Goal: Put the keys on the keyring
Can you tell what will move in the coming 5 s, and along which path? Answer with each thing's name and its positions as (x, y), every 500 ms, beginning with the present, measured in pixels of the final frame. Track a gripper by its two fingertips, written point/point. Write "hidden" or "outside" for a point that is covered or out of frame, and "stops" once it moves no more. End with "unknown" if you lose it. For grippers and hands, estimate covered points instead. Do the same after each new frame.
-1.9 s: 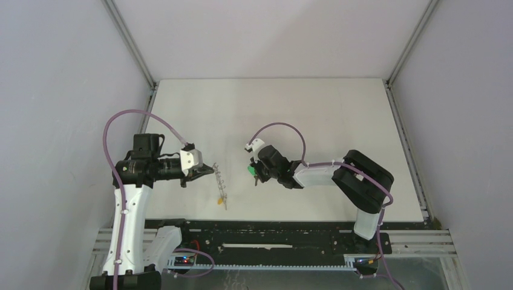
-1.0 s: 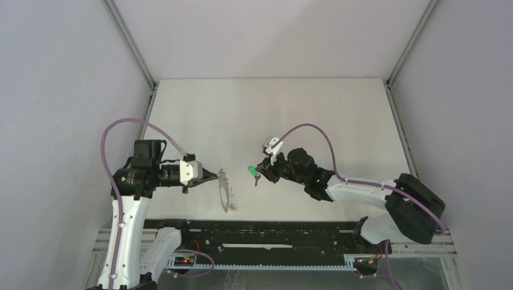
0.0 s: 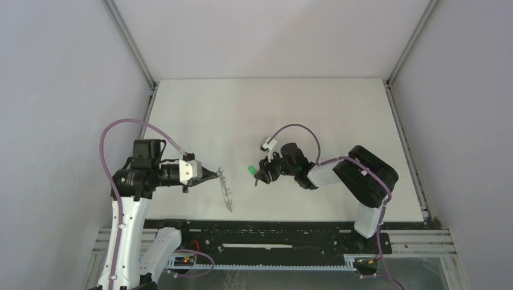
robot's left gripper: (218, 175)/(218, 175) (218, 175)/(218, 175) (218, 174)/(218, 174) (223, 179)/(223, 179) stops
robot's right gripper: (255, 174)/(260, 167) (256, 174)/(258, 171) (257, 174)/(257, 174) (250, 171)/(250, 171) (258, 176)/(261, 169) stops

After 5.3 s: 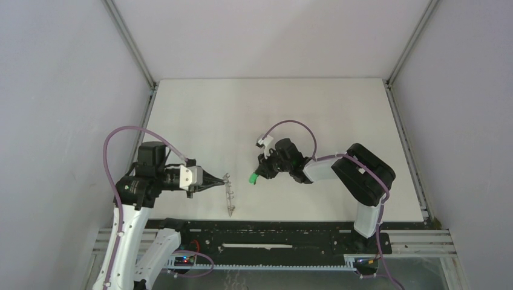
large metal keyring plate: (229, 195) (228, 195) (230, 195) (231, 195) (229, 195) (231, 196) (231, 196) (230, 197) (234, 201) (238, 208) (237, 209)
key with green tag: (253, 178) (257, 179) (258, 181) (258, 182) (257, 182) (256, 182) (254, 186) (256, 194) (261, 199) (268, 201) (270, 189)
robot's left gripper: (225, 182)/(225, 182) (224, 182)/(224, 182) (224, 182)/(224, 182) (225, 183)/(225, 183) (225, 182)/(225, 182) (224, 183)/(224, 183) (225, 184)/(225, 184) (225, 184)/(225, 184) (229, 193)/(229, 193) (235, 200)/(235, 200) (233, 198)/(233, 198)
robot's right gripper: (256, 172)/(257, 170) (255, 172)/(255, 172) (255, 171)/(255, 171) (254, 174)/(258, 168) (250, 177)/(254, 171) (252, 174)/(255, 170) (250, 175)/(250, 175) (249, 186)/(249, 186) (253, 192)/(253, 192) (262, 198)/(262, 198) (262, 177)/(262, 177)

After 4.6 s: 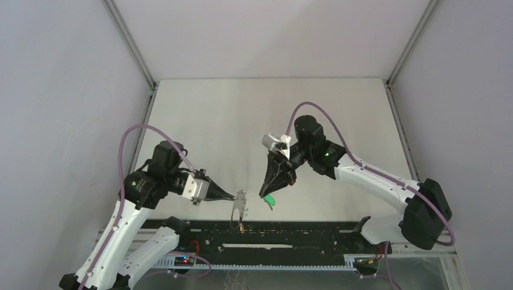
large metal keyring plate: (239, 209) (237, 209) (237, 204) (238, 201) (239, 199) (239, 197) (240, 200) (239, 200) (238, 200) (240, 202) (243, 206)
key with green tag: (269, 201) (271, 185) (270, 179) (269, 179) hidden hidden hidden hidden (266, 180) (266, 188) (267, 197)
robot's left gripper: (235, 199)/(235, 199) (233, 197)/(233, 197) (233, 195)/(233, 195) (235, 186)/(235, 186) (235, 185)/(235, 185) (235, 185)/(235, 185) (235, 186)/(235, 186) (234, 187)/(234, 187) (234, 189)/(234, 189) (236, 191)/(236, 191) (240, 196)/(240, 196)
robot's right gripper: (260, 194)/(260, 194) (264, 175)/(264, 175) (260, 172)/(275, 159) (260, 172)/(276, 164) (263, 175)/(272, 172) (262, 174)/(268, 171) (264, 173)/(266, 173) (264, 173)/(264, 173) (266, 175)/(266, 175) (266, 187)/(266, 187) (263, 195)/(263, 195)

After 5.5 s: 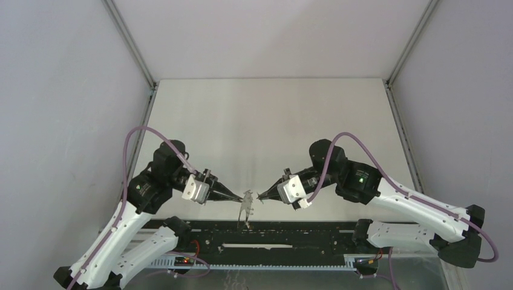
key with green tag: (260, 198) (255, 199) (253, 199) (252, 198) (252, 198) (251, 197) (251, 196) (250, 195) (250, 194) (250, 192) (249, 185)
robot's left gripper: (242, 200)/(242, 200) (244, 197)/(244, 197) (244, 197)/(244, 197) (244, 196)/(244, 196) (244, 196)/(244, 196) (245, 195)/(245, 195) (245, 194)/(245, 194) (245, 195)/(245, 195) (245, 195)/(245, 195) (245, 192)/(245, 192) (246, 187)/(246, 187)
robot's right gripper: (259, 198)/(259, 198) (253, 198)/(253, 198) (251, 197)/(251, 197) (250, 196)/(250, 196) (250, 197)/(250, 197) (249, 197)/(249, 197) (248, 196)/(248, 196) (246, 195)/(246, 195) (241, 191)/(241, 191) (240, 185)/(240, 185) (241, 176)/(240, 173)

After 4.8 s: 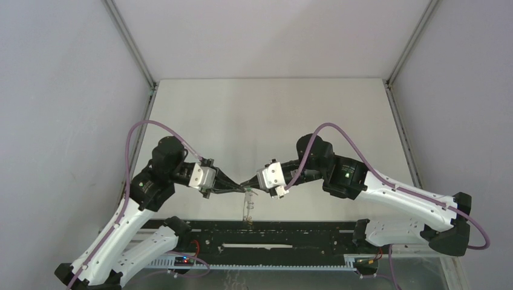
large metal keyring plate: (248, 204) (250, 198) (252, 196) (252, 194) (251, 189) (250, 185) (247, 185) (249, 185) (250, 186) (251, 189) (252, 196)
key with green tag: (250, 191) (248, 181) hidden hidden hidden hidden hidden hidden hidden (243, 168) (244, 179)
robot's left gripper: (245, 191)/(245, 191) (247, 184)/(247, 184) (248, 179)/(248, 179) (249, 176)/(249, 176) (247, 171)/(247, 171) (244, 169)/(244, 169) (244, 167)/(244, 167) (244, 169)/(244, 169) (245, 169)/(245, 169) (239, 166)/(241, 181) (242, 168)/(242, 188)
robot's right gripper: (241, 183)/(241, 183) (242, 174)/(241, 169) (245, 173)/(243, 164) (245, 170)/(244, 161) (242, 162)/(242, 153) (249, 148)/(252, 130) (247, 178)/(244, 158) (244, 174)/(243, 163) (242, 168)/(242, 168) (250, 167)/(250, 167) (251, 185)/(251, 185)

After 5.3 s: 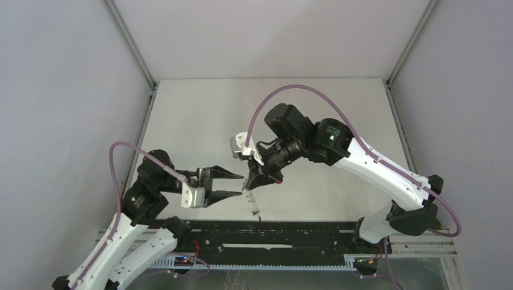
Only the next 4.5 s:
key with green tag: (244, 186) hidden hidden hidden (245, 175) (245, 177) (248, 180) hidden (249, 181) (247, 184)
robot's left gripper: (244, 178)/(243, 192) (244, 186)/(243, 188) (242, 182)/(242, 182) (244, 180)/(244, 180) (244, 177)/(244, 178) (243, 170)/(244, 184) (246, 174)/(247, 185) (246, 179)/(246, 179) (246, 177)/(246, 182) (246, 172)/(247, 184)
robot's right gripper: (248, 187)/(248, 187) (246, 188)/(246, 188) (247, 178)/(247, 178) (248, 175)/(248, 175) (250, 171)/(250, 171) (251, 174)/(251, 174) stops

